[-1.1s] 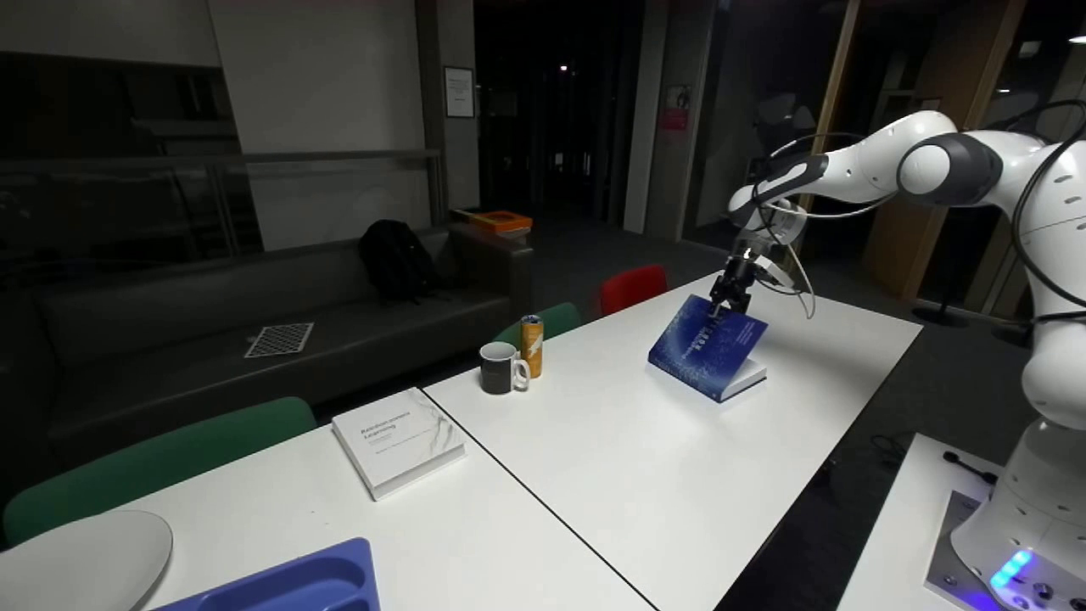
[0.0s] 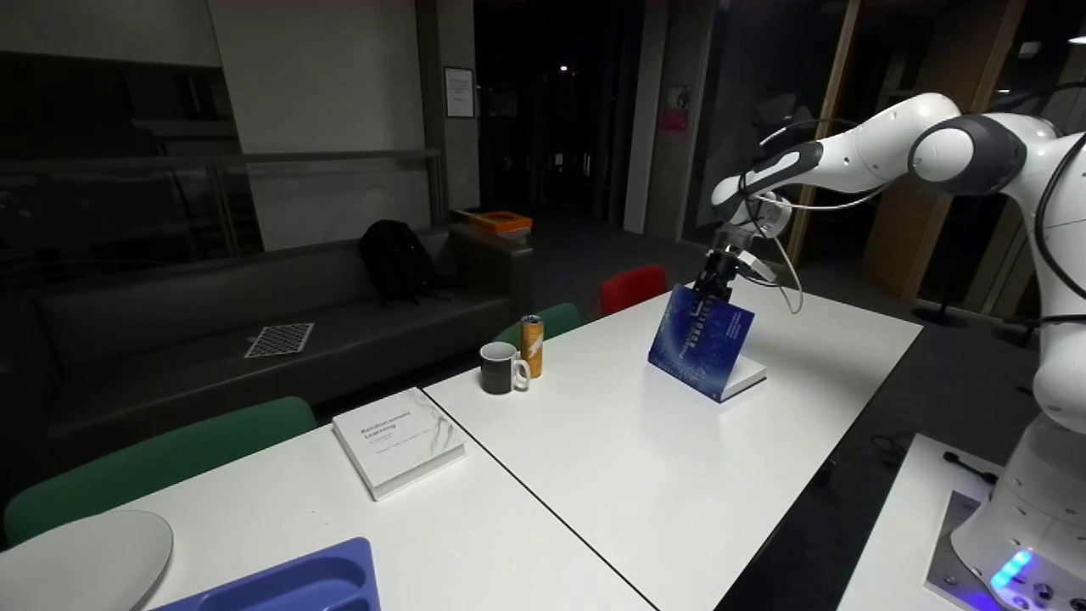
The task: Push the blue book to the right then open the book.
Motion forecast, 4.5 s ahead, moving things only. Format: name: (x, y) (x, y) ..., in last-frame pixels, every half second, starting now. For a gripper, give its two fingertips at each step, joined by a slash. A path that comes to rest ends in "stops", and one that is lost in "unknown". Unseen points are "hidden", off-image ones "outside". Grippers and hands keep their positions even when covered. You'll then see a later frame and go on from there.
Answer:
blue hardcover book: (704, 348) (704, 348) (703, 348) (702, 348) (700, 350) (694, 360) (682, 380) stops
gripper: (712, 324)/(695, 317) (710, 314)/(694, 309) (713, 309)/(697, 304) (712, 314)/(697, 309) (704, 318)/(689, 314) (692, 324)/(678, 321) (688, 332)/(675, 330) (691, 322)/(681, 332) (685, 305)/(679, 320) (699, 295)/(692, 308)

